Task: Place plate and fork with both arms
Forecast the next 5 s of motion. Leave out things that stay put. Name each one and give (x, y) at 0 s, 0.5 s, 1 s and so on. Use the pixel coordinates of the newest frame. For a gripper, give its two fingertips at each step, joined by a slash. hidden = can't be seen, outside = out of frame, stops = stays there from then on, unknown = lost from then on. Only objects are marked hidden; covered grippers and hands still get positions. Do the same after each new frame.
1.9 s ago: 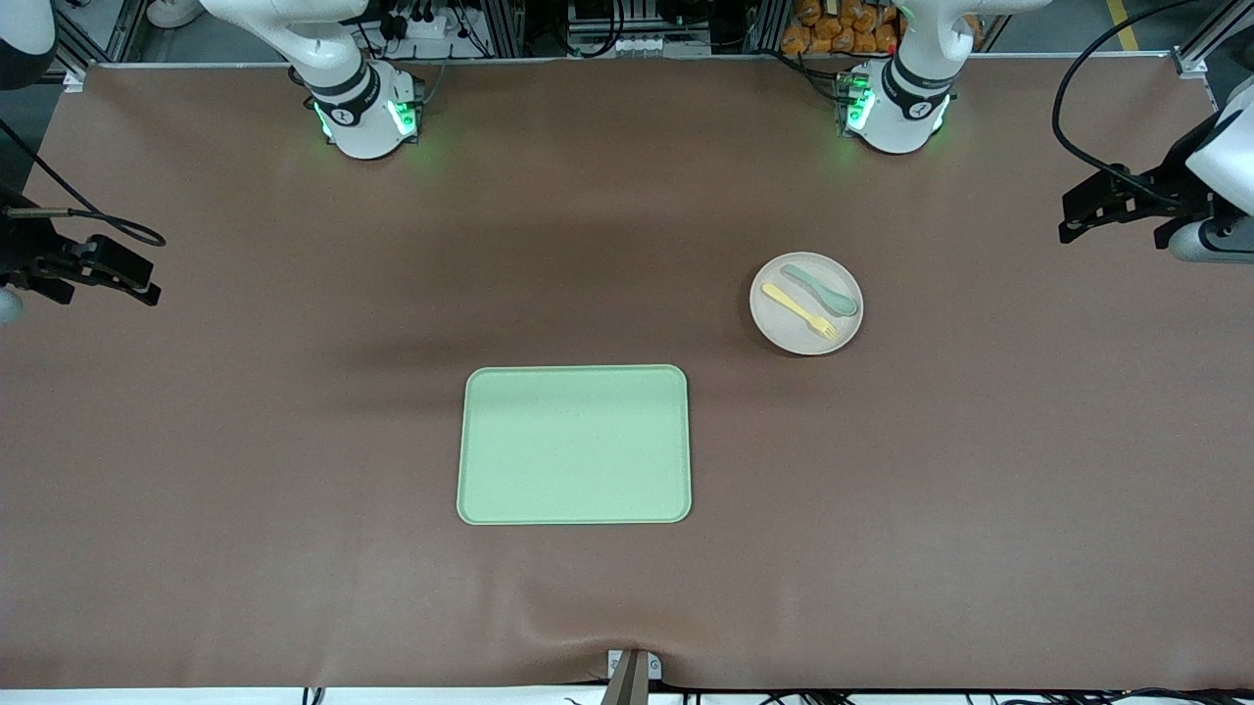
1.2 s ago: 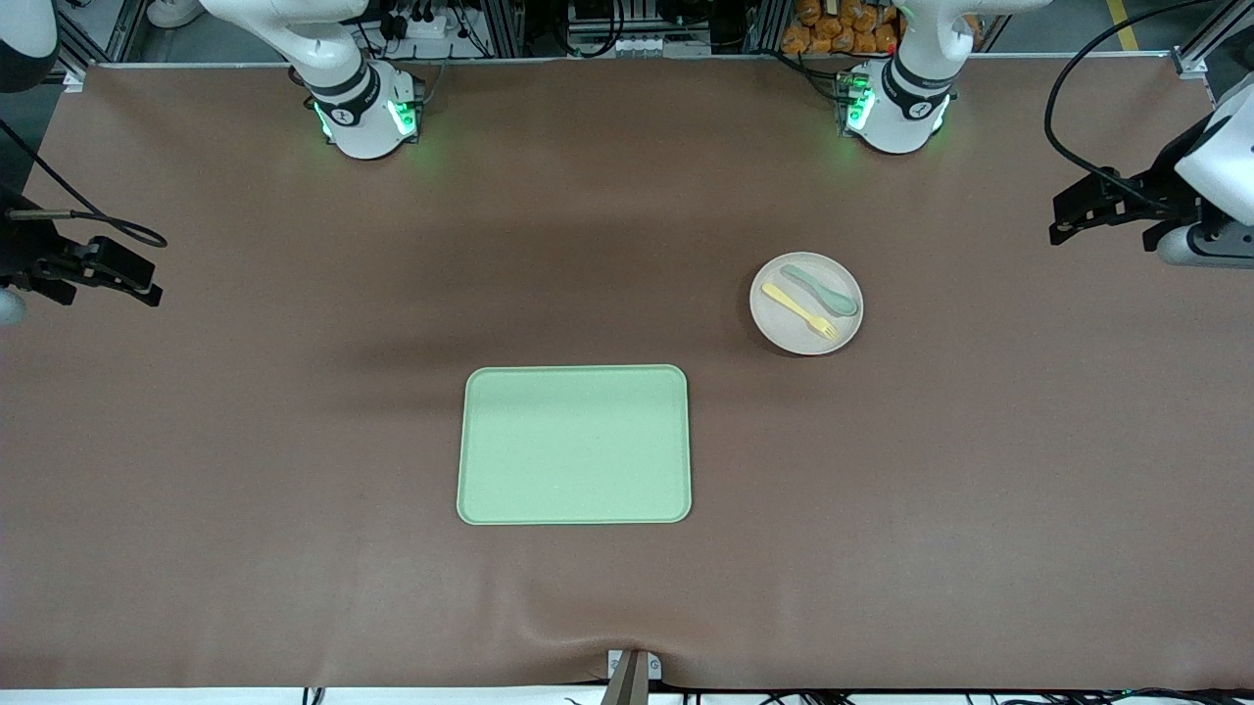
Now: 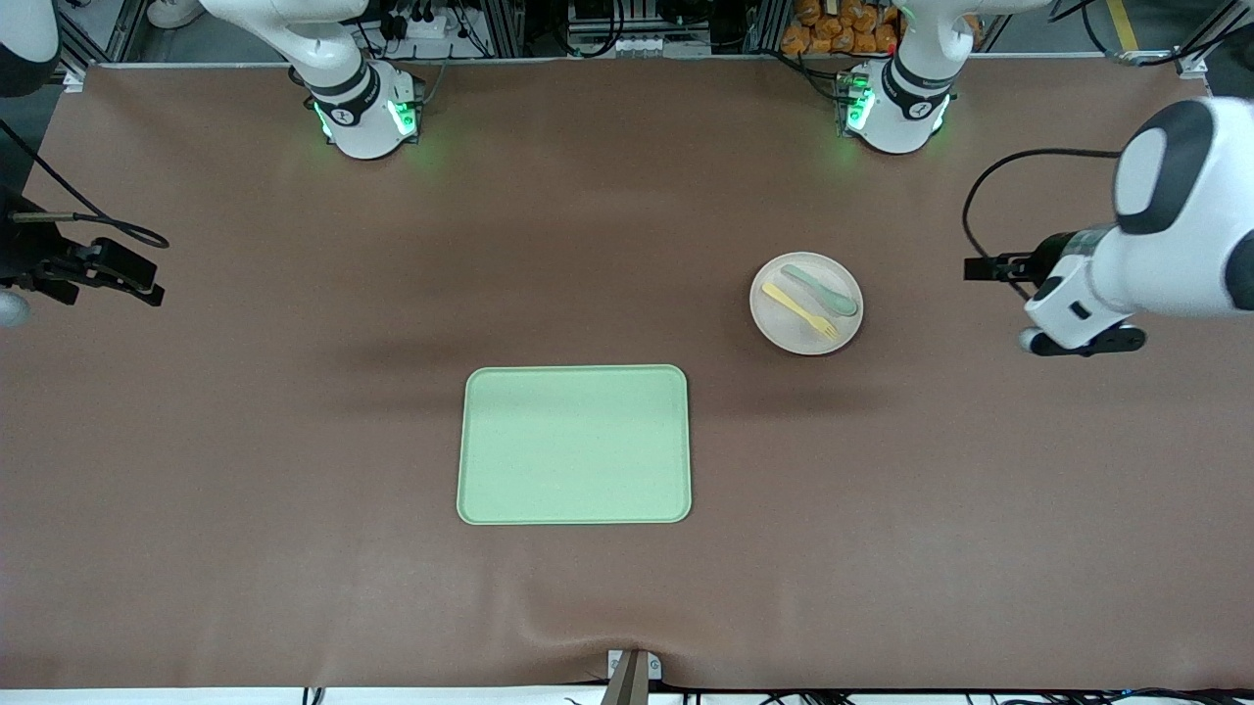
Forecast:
round beige plate: (807, 304) (807, 304) (807, 304) (806, 303) (800, 298) (797, 310) (799, 335) (797, 350) (795, 362) (765, 385) (710, 413)
yellow fork: (799, 311) (799, 311) (799, 311) (799, 310) (795, 305) (793, 316) (795, 342) (793, 357) (791, 370) (762, 392) (707, 419)
pale green spoon: (821, 290) (821, 290) (821, 290) (820, 290) (816, 288) (815, 301) (817, 327) (817, 343) (818, 355) (791, 376) (736, 404)
robot's left gripper: (970, 269)/(1035, 265) (871, 285)/(924, 276) (834, 277)/(882, 264) (826, 281)/(872, 266) (833, 280)/(850, 275) (847, 292)/(847, 292) (849, 322)/(849, 322) (849, 335)/(849, 335) (849, 350)/(849, 350) (833, 376)/(833, 376) (770, 401)/(770, 401)

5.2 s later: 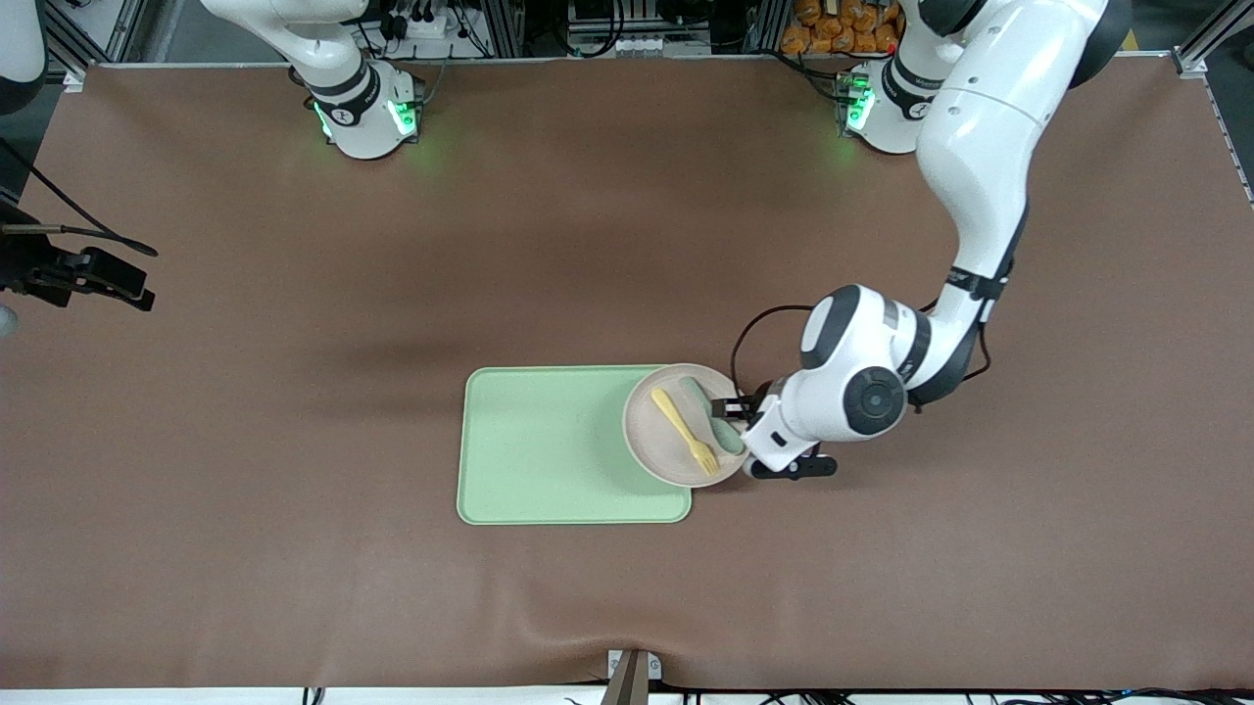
round beige plate: (686, 425) (641, 432) (613, 425) (606, 424) stops
yellow fork: (684, 431) (642, 436) (617, 429) (611, 428) stops
pale green spoon: (713, 415) (669, 422) (642, 417) (635, 417) stops
robot's left gripper: (739, 409)/(739, 409) (694, 419)/(694, 419) (668, 417)/(668, 417) (661, 422)/(661, 422) (653, 419)/(655, 419) (634, 418)/(670, 425) (627, 425)/(678, 434) (770, 445)/(828, 442) (1033, 372)/(1099, 354) (1107, 225)/(1190, 211) (1156, 139)/(1251, 138)
robot's right gripper: (71, 299)/(148, 303) (68, 300)/(145, 304) (65, 299)/(142, 304) (66, 299)/(142, 303) (66, 299)/(142, 303) (65, 299)/(142, 303) (68, 305)/(145, 309) (208, 353)/(281, 342) (361, 418)/(428, 396) (467, 464)/(525, 439) (531, 462)/(575, 441)

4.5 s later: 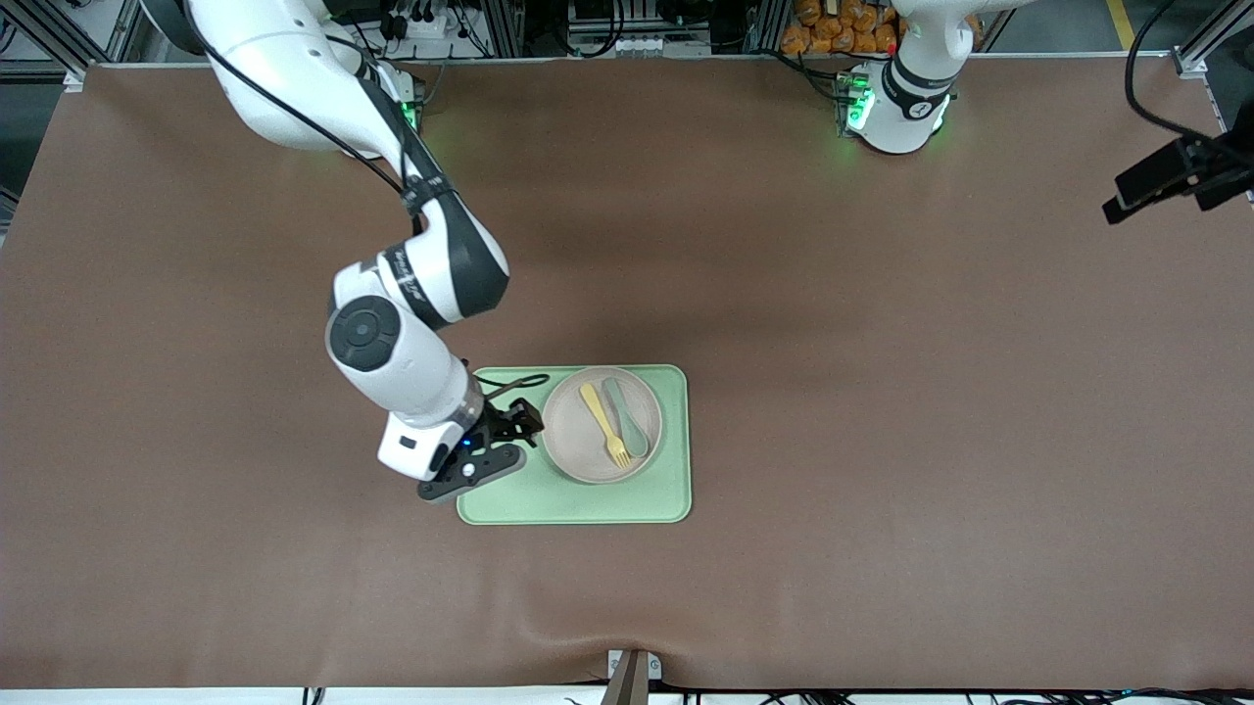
yellow fork: (605, 425) (605, 425) (605, 425) (605, 425) (605, 425) (605, 425) (593, 432) (566, 446) (524, 469) (508, 468) (504, 463)
robot's left gripper: (1110, 217)/(1195, 203) (1162, 135)/outside (1153, 129)/(1247, 134) (1116, 126)/(1210, 133) (1139, 132)/(1235, 141) (1092, 213)/(1182, 218) (1098, 229)/(1185, 232) (1077, 248)/(1159, 251) (1077, 251)/(1159, 254) (1092, 240)/(1180, 243) (1063, 224)/(1155, 232)
robot's right gripper: (474, 466)/(530, 442) (536, 461)/(579, 440) (578, 445)/(611, 427) (575, 444)/(606, 426) (583, 441)/(615, 423) (587, 440)/(611, 426) (593, 441)/(600, 438) (574, 454)/(582, 451) (516, 480)/(524, 479) (499, 473)/(507, 472) (496, 467)/(506, 467)

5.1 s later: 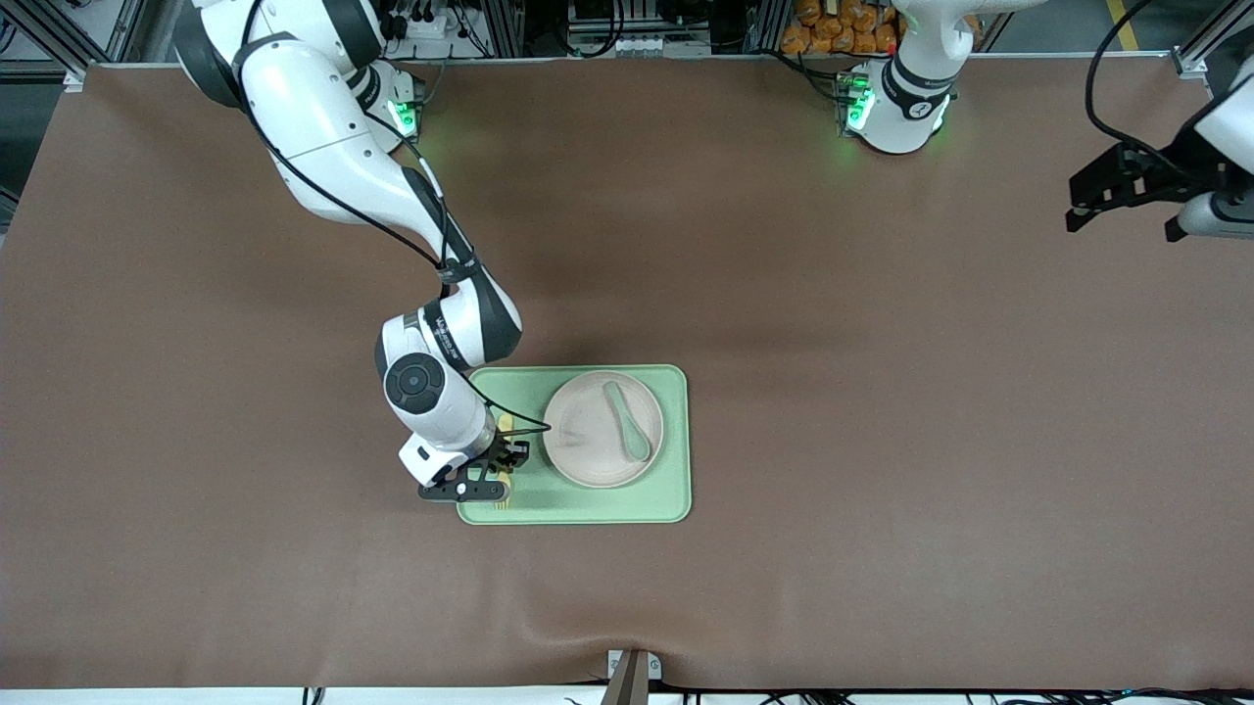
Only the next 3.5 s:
robot's right gripper: (494, 467)/(508, 467) (454, 470)/(510, 470) (340, 459)/(401, 466) (260, 428)/(323, 437) (191, 362)/(262, 368) (134, 270)/(215, 271) (116, 256)/(199, 257) (81, 272)/(164, 272)

